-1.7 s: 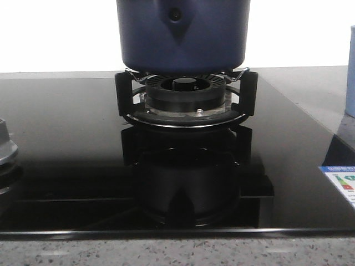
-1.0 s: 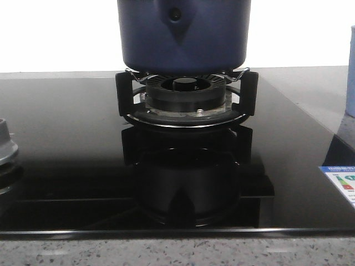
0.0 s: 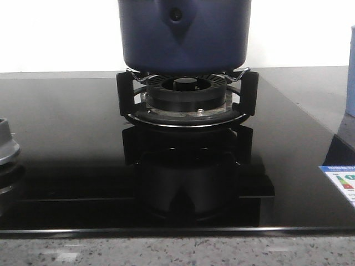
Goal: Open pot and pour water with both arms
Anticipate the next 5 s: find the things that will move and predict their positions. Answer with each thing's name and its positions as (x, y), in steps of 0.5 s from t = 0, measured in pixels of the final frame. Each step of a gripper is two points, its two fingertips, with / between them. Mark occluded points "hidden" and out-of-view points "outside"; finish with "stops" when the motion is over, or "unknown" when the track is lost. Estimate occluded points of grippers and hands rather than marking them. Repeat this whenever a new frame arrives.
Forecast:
right gripper: outside outside outside outside (347, 51)/(354, 51) (346, 64)/(354, 64) (345, 69)/(354, 69) outside outside outside outside

